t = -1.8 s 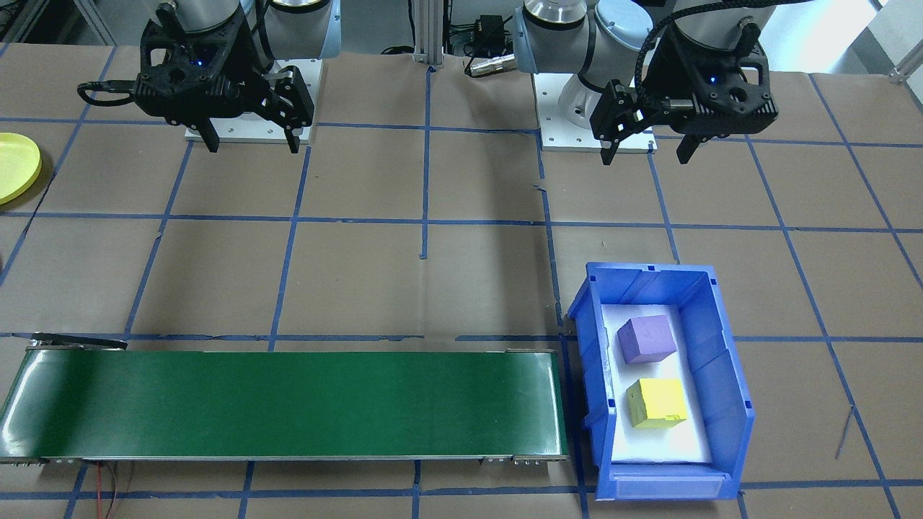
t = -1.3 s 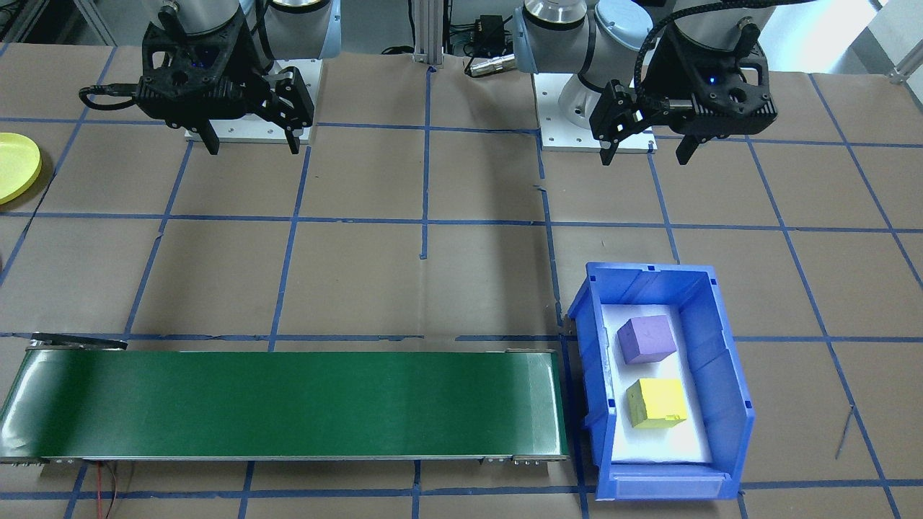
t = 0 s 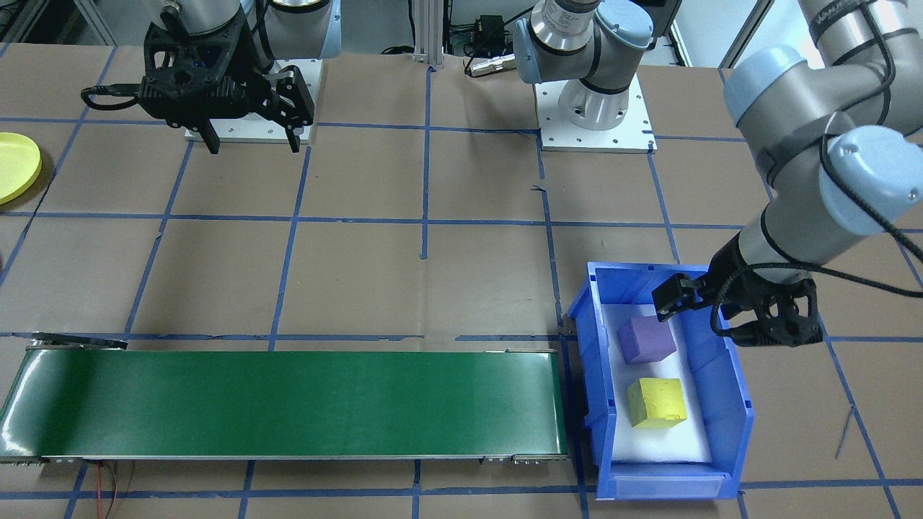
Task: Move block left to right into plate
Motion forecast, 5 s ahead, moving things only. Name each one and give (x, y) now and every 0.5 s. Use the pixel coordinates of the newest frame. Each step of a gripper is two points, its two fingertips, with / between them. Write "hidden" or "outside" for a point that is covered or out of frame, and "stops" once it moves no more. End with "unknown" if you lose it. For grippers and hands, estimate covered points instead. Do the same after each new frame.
purple block: (646, 339) (646, 339) (646, 339) (645, 339) (640, 335) (612, 346) (562, 371) (513, 395) (492, 394) (471, 394) (450, 394)
right gripper: (662, 317)/(724, 320) (644, 333)/(700, 334) (626, 347)/(676, 347) (627, 347)/(672, 346) (624, 340)/(669, 338) (594, 348)/(641, 347) (541, 370)/(589, 369) (489, 392)/(538, 392) (543, 393)/(594, 394) (597, 394)/(650, 395) (639, 396)/(693, 398)

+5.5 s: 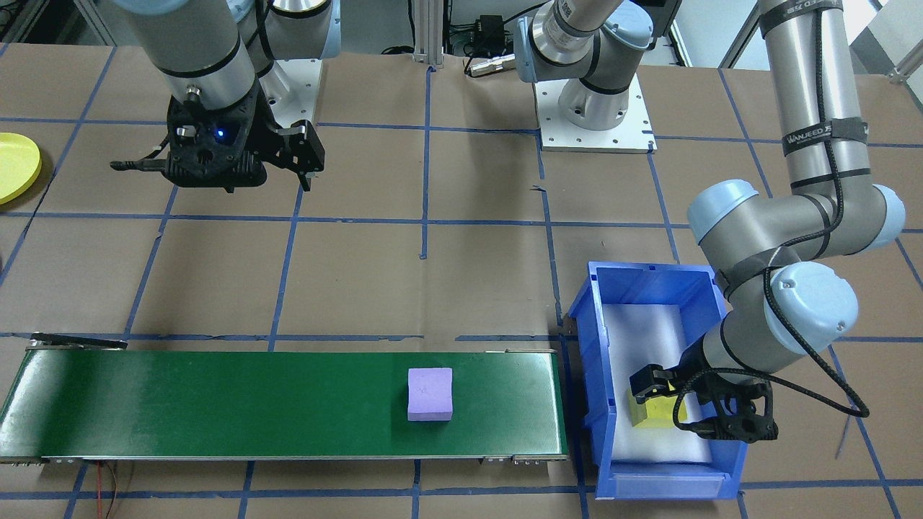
purple block: (430, 394) (407, 394) (383, 394) (360, 394) (337, 394) (314, 394) (292, 394) (268, 394) (244, 394) (220, 394) (196, 394)
yellow block: (656, 402) (657, 402) (669, 387) (657, 342) (590, 343) (537, 365) (518, 379) (510, 386) (504, 392) (493, 396) (471, 396)
left gripper: (231, 192)/(307, 190) (246, 237)/(317, 235) (253, 277)/(321, 276) (184, 327)/(258, 326) (106, 362)/(178, 358) (94, 377)/(156, 368) (135, 383)/(185, 368) (141, 383)/(189, 368) (141, 383)/(189, 368) (140, 385)/(186, 370) (137, 391)/(179, 375)
right gripper: (637, 401)/(689, 404) (637, 407)/(684, 408) (652, 392)/(698, 392) (638, 342)/(689, 342) (569, 339)/(619, 339) (513, 360)/(563, 360) (492, 375)/(544, 375) (490, 381)/(543, 381) (492, 385)/(546, 385) (507, 360)/(565, 361) (548, 278)/(615, 280)

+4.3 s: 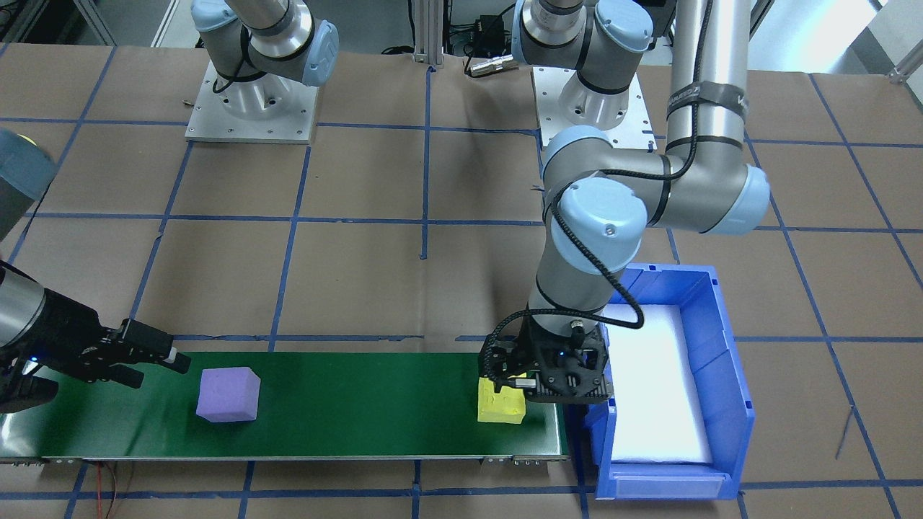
purple block: (228, 394) (204, 394) (180, 394) (158, 394) (138, 395) (103, 392) (20, 372) hidden hidden hidden hidden
yellow block: (500, 396) (478, 396) (456, 395) (434, 395) (411, 396) (388, 396) (365, 396) (344, 396) (322, 396) (300, 396) (277, 396)
left gripper: (141, 383)/(189, 368) (138, 389)/(181, 373) (135, 395)/(173, 379) (129, 400)/(166, 384) (113, 402)/(161, 386) (83, 398)/(134, 383) (11, 375)/(40, 362) outside outside outside outside
right gripper: (493, 388)/(548, 388) (535, 306)/(598, 307) (576, 224)/(648, 226) (610, 158)/(689, 161) (617, 158)/(695, 159) (622, 157)/(700, 157) stops

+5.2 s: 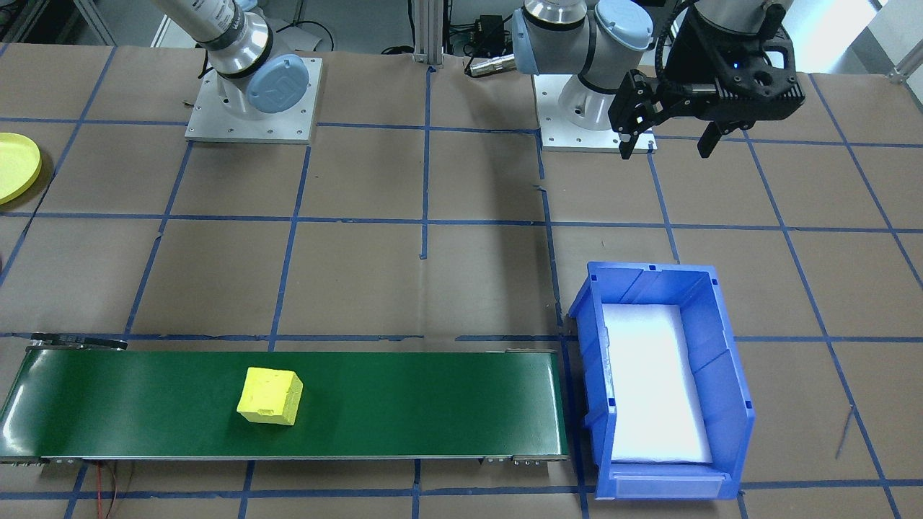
yellow block: (270, 396) (246, 396) (223, 396) (201, 396) (179, 396) (160, 394) (105, 386) (32, 375) hidden hidden hidden
left gripper: outside outside (23, 359)/(85, 359) (85, 380)/(137, 381) (141, 399)/(185, 401) (138, 398)/(188, 399) (89, 390)/(136, 388) (19, 378)/(58, 373) outside outside outside

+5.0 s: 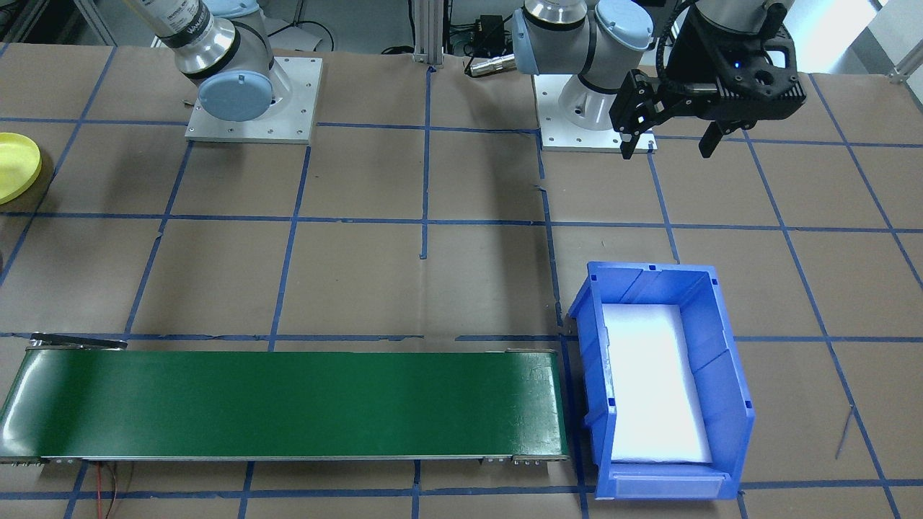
left gripper: outside outside outside outside outside outside (56, 183)/(151, 174) (95, 170)/(186, 167) (163, 148)/(247, 153) (181, 147)/(265, 151) (190, 148)/(274, 150)
right gripper: (626, 160)/(705, 157) (626, 159)/(705, 157) (626, 159)/(705, 157) (626, 159)/(705, 157) (626, 159)/(704, 157) (625, 159)/(703, 156) (625, 159)/(702, 155) (624, 159)/(701, 155) (623, 159)/(701, 156) (613, 156)/(690, 154) (604, 154)/(681, 153)

